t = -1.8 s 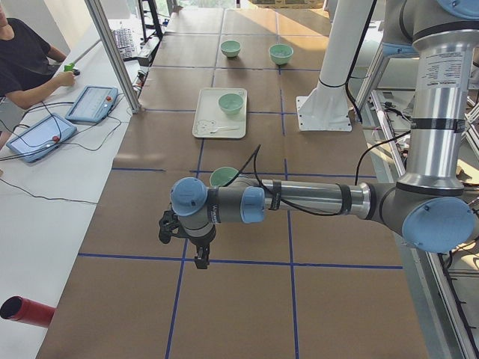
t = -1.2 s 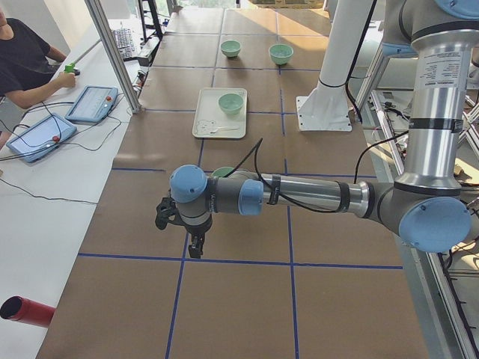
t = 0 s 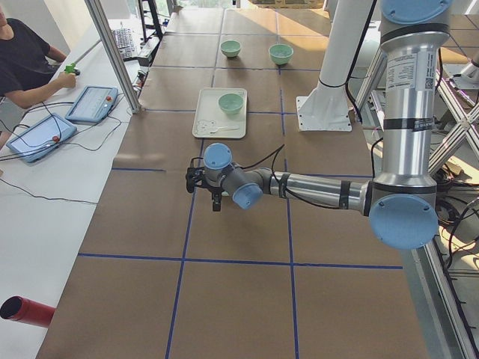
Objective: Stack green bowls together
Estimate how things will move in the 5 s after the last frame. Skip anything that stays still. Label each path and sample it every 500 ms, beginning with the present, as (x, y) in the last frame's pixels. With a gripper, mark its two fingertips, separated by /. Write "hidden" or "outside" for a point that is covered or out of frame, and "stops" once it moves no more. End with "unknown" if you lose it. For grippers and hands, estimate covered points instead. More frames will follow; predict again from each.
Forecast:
green bowl: (225, 182) (224, 183) (224, 183) (224, 176) (223, 158) (221, 139) (223, 124) (226, 110) (228, 98) (230, 101) (231, 102)
green bowl: (231, 49) (231, 49) (231, 49) (231, 49) (231, 49) (231, 49) (229, 46) (228, 43) (226, 41) (224, 37) (222, 33)
robot's left gripper: (217, 207)/(217, 186) (225, 202)/(224, 183) (227, 198)/(227, 187) (227, 189)/(227, 189) (229, 172)/(229, 171) (226, 150)/(226, 150) (223, 133)/(223, 132) (229, 117)/(228, 116) (234, 105)/(234, 105) stops
robot's right gripper: (233, 7)/(233, 2) (230, 13)/(231, 9) (229, 23)/(230, 18) (231, 30)/(232, 24) (230, 36)/(231, 29) (229, 43)/(229, 37) (231, 49)/(230, 43) (231, 48)/(230, 47) (226, 41)/(226, 41) (222, 35)/(222, 35) (222, 34)/(222, 34)

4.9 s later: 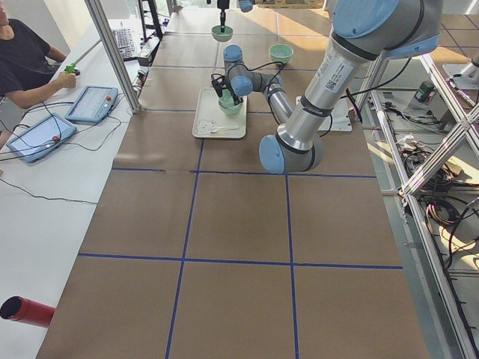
green bowl: (222, 34) (222, 33) (221, 33) (215, 42) (217, 57) (226, 79) (228, 87) (229, 93) (230, 98) stops
robot's left gripper: (236, 105)/(236, 104) (235, 106)/(234, 106) (235, 107)/(232, 102) (229, 104)/(223, 90) (219, 107)/(215, 92) (207, 116)/(204, 101) (200, 127)/(199, 112) (199, 129)/(198, 114) (199, 129)/(198, 114) (196, 133)/(197, 118) (190, 160)/(195, 142)
robot's right gripper: (222, 34)/(222, 34) (222, 33)/(222, 33) (221, 32)/(221, 32) (214, 36)/(214, 36) (216, 58)/(216, 58) (224, 77)/(224, 77) (227, 87)/(227, 86) (228, 89)/(229, 89) (224, 87)/(226, 82) (221, 66)/(222, 59) (224, 41)/(222, 34)

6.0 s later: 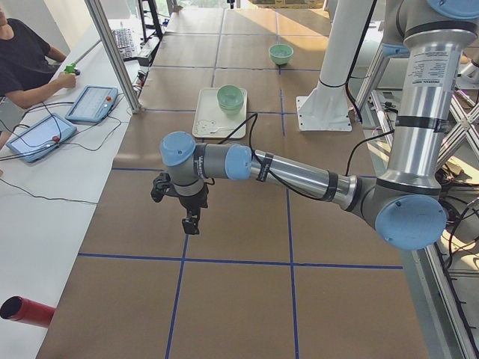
robot's left gripper: (200, 240)/(208, 216) (206, 251)/(211, 225) (208, 259)/(213, 233) (212, 265)/(217, 238) (213, 267)/(219, 240) (213, 266)/(219, 240) (213, 266)/(218, 239) (212, 265)/(217, 238) (211, 264)/(217, 238) (208, 263)/(215, 236) (204, 262)/(211, 235)

